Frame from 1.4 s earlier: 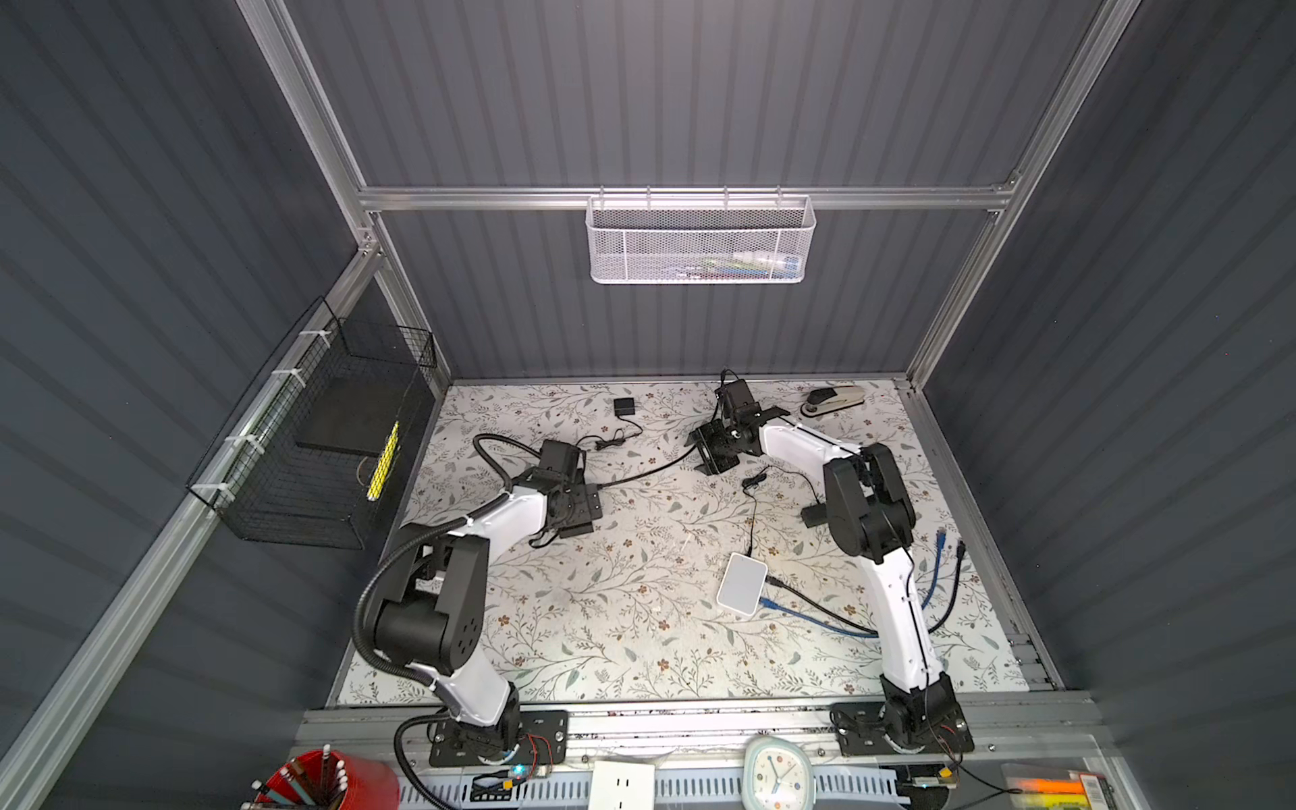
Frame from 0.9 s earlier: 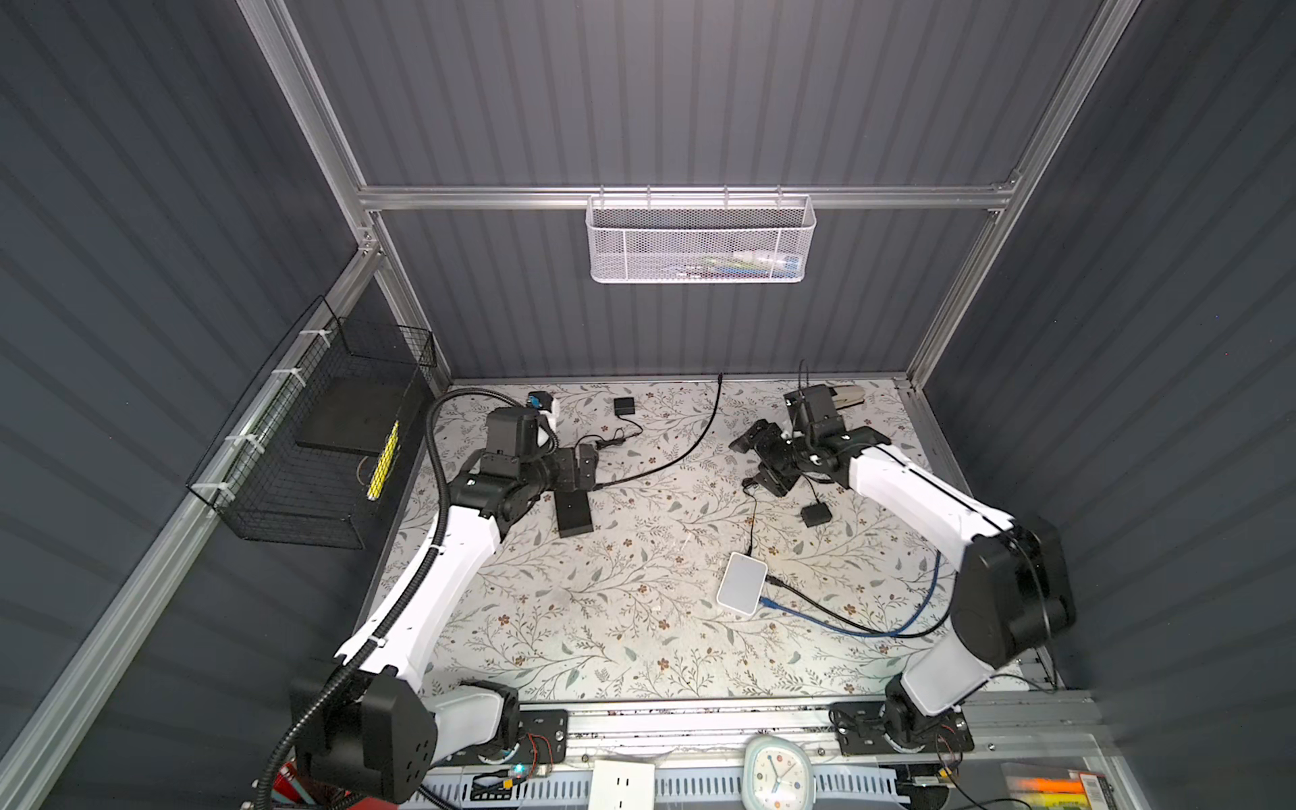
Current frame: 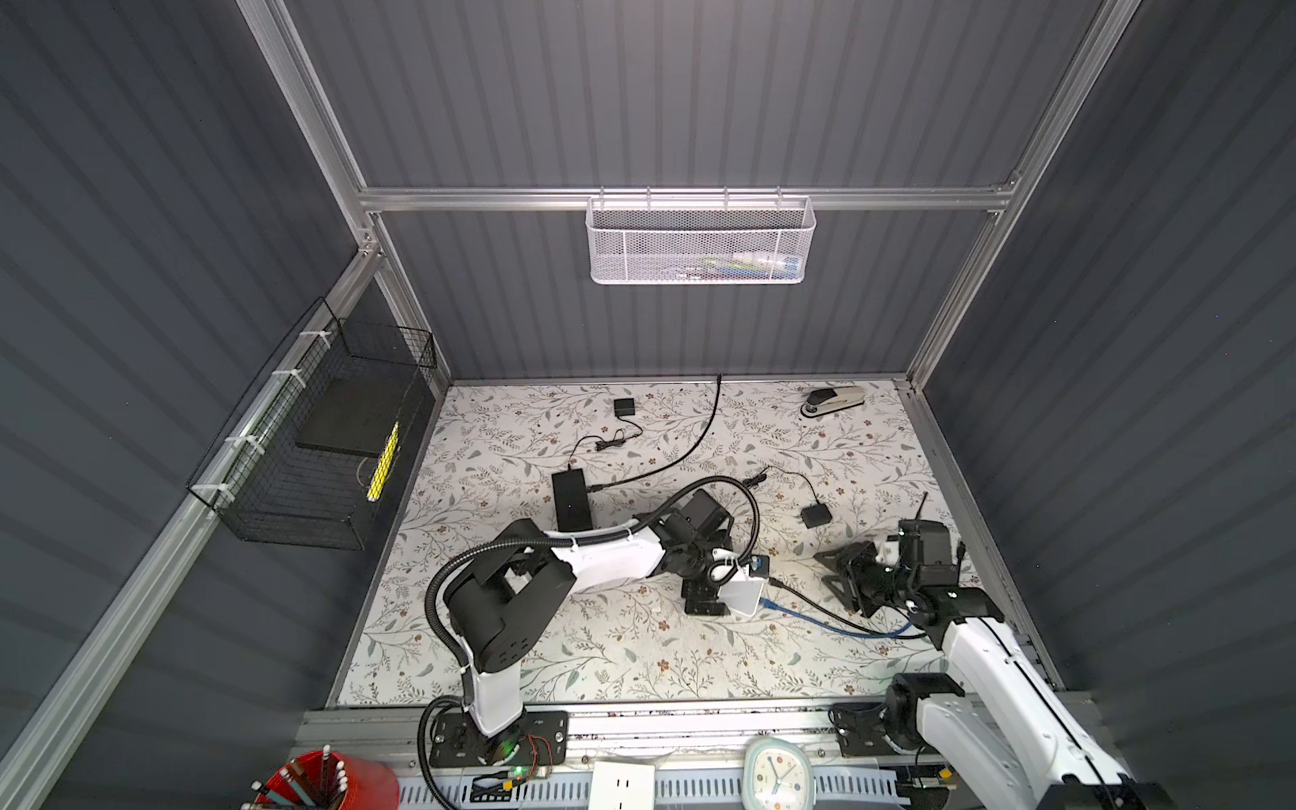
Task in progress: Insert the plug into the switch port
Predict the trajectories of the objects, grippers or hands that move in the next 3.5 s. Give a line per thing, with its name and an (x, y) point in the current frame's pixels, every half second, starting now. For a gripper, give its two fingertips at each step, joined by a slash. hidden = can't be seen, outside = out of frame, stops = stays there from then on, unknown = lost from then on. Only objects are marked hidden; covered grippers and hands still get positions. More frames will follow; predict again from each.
white network switch: (741, 583) (744, 585) (742, 579) (737, 565) (735, 554) stops
blue ethernet cable: (883, 634) (883, 634) (872, 593) (839, 519) (833, 499) stops
black ethernet cable: (893, 634) (893, 634) (883, 594) (849, 518) (841, 492) stops
black power adapter with thin cord: (814, 514) (814, 514) (814, 514) (808, 504) (781, 477) stops
robot's left gripper: (731, 559)/(727, 611) (747, 551)/(742, 601) (731, 553)/(728, 599) (699, 525)/(710, 569) (578, 466)/(629, 487) (467, 506)/(524, 498) (497, 499)/(545, 497) (505, 492)/(552, 490)
robot's right gripper: (819, 551)/(826, 570) (821, 592)/(829, 647) (842, 593)/(846, 619) (821, 525)/(822, 526) (819, 480)/(855, 498) (877, 506)/(927, 522) (854, 475)/(901, 481) (852, 488)/(901, 492)

